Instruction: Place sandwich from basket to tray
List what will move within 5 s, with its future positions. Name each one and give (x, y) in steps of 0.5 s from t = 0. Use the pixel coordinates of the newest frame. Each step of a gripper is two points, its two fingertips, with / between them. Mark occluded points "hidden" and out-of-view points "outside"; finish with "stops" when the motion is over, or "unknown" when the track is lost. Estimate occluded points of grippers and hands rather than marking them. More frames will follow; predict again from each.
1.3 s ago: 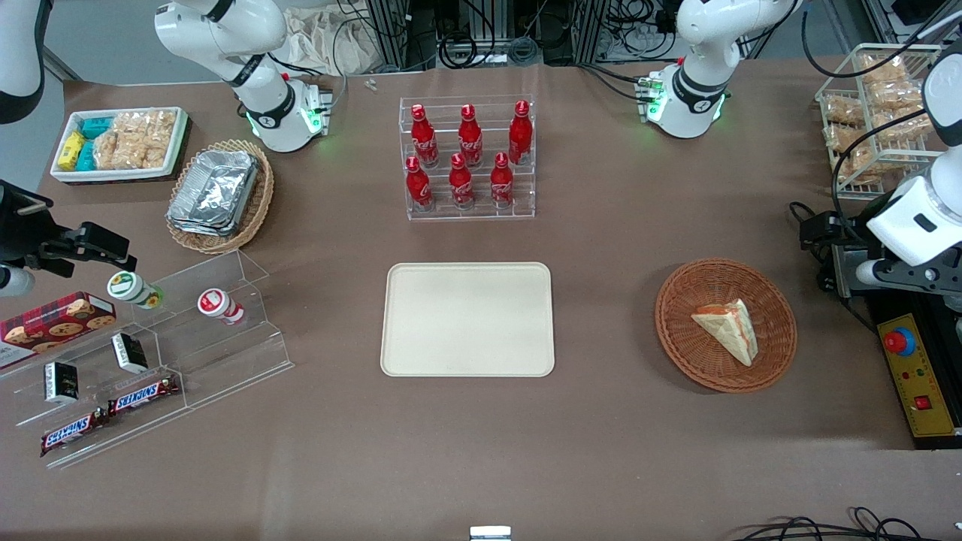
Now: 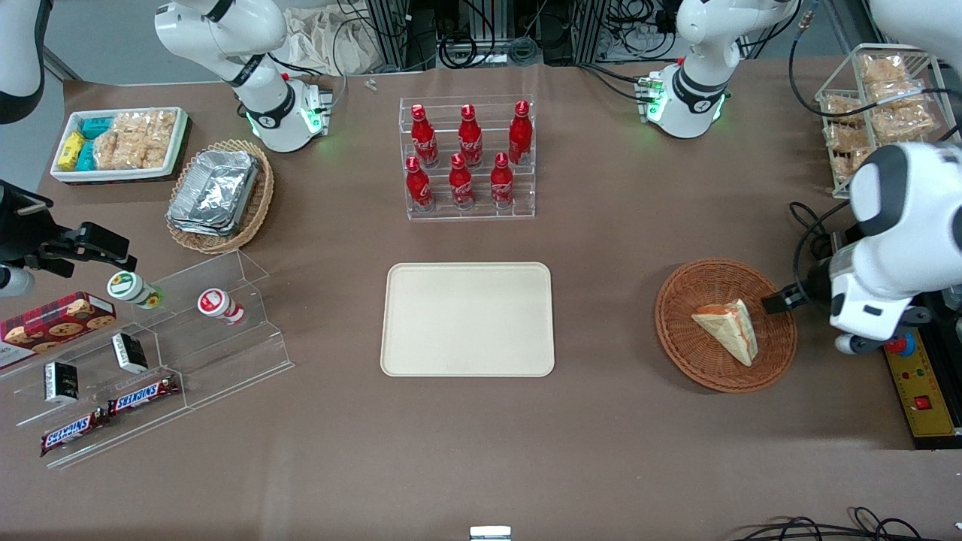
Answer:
triangular sandwich: (729, 328) (729, 328) (729, 328) (729, 328) (729, 328) (730, 330) (745, 332) (794, 302) (739, 300) (652, 308) (564, 317)
gripper: (769, 310)/(811, 289) (744, 329)/(775, 300) (735, 332)/(763, 302) (726, 331)/(753, 301) (717, 330)/(743, 301) (722, 331)/(734, 318) (733, 333)/(740, 324) (794, 298)/(802, 290) (773, 265)/(783, 260) (632, 250)/(643, 248) (553, 294)/(562, 293)

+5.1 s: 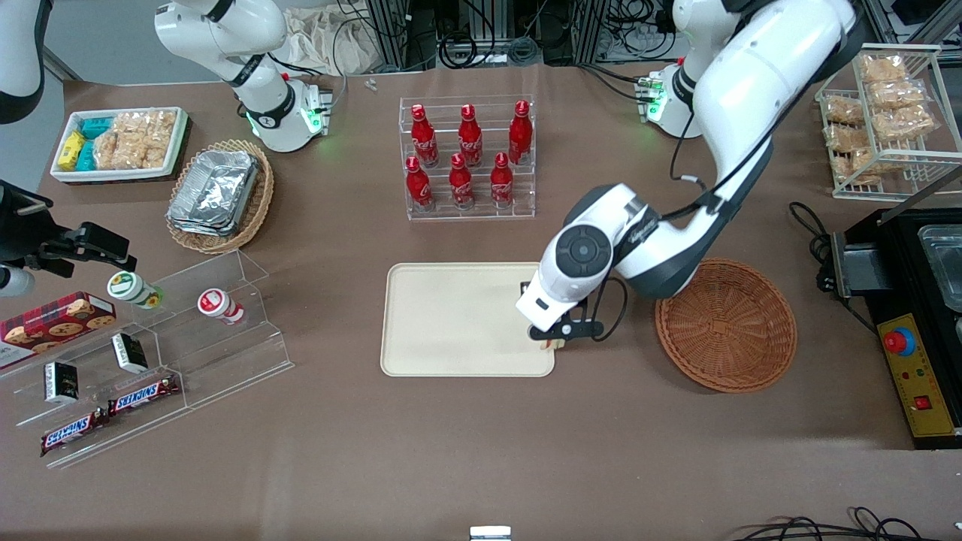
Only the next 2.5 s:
triangular sandwich: (547, 319) (537, 322) (528, 325) stops
gripper: (546, 301)/(555, 300) (524, 306)/(533, 306) (518, 311)/(542, 310) (539, 324)/(583, 317) (665, 327)/(713, 308) (741, 293)/(793, 283)

